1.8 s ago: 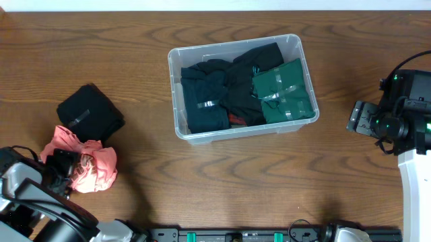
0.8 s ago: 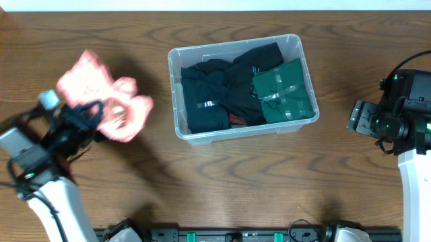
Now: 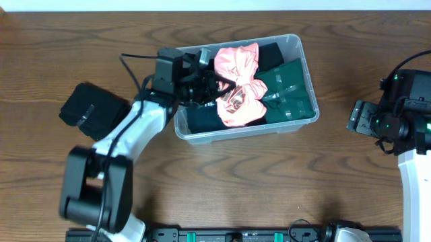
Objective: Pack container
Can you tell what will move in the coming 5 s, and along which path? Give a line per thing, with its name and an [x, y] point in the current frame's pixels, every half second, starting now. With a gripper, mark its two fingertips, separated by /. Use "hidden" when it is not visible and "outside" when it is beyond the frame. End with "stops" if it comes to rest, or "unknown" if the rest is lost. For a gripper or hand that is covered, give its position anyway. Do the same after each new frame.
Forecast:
pink bundled shirt: [240, 85] [240, 88] [239, 89] [239, 89] [239, 89] [239, 89] [239, 89] [233, 90] [231, 91] stops
black folded taped garment: [93, 112] [93, 112] [93, 112] [95, 112] [108, 103] [166, 70] [196, 86] [196, 93] [189, 89] stops
clear plastic bin: [242, 89] [242, 89] [242, 89] [242, 89] [242, 89] [242, 89] [242, 89] [237, 90] stops
robot's left gripper: [233, 84]/[233, 84] [210, 99]/[233, 93] [84, 100]/[111, 81] [80, 137]/[98, 114] [105, 116]/[106, 115] [158, 77]/[159, 77] [197, 100]/[199, 100] [179, 100]/[198, 98] [170, 59]/[200, 61] [179, 77]/[205, 78] [170, 77]/[201, 78]

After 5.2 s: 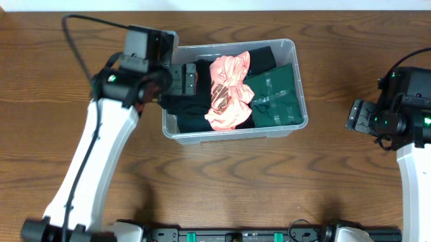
robot's left gripper: [160, 74]/[194, 76] [163, 99]/[195, 100] [168, 102]/[199, 103] [167, 95]/[200, 96] [182, 104]/[213, 106] [172, 101]/[205, 104] [99, 94]/[137, 85] [83, 119]/[125, 109] [88, 176]/[130, 168] [92, 186]/[133, 178] [92, 186]/[134, 178]
robot's right gripper: [353, 115]/[387, 125] [353, 115]/[386, 125] [353, 115]/[386, 125] [353, 115]/[386, 125] [353, 116]/[386, 125] [352, 113]/[385, 123] [324, 87]/[362, 88] [331, 100]/[373, 103] [338, 151]/[381, 155] [334, 166]/[376, 171] [331, 143]/[372, 146]

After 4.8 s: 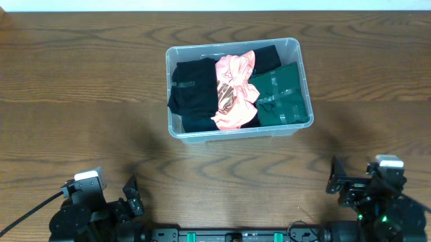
robot's left gripper: [92, 186]/[133, 178] [92, 186]/[134, 178] [93, 186]/[134, 178] [92, 186]/[134, 178] [101, 168]/[138, 160] [106, 143]/[140, 136] stops
robot's right gripper: [335, 156]/[378, 160] [319, 133]/[358, 132] [316, 135]/[354, 134] stops

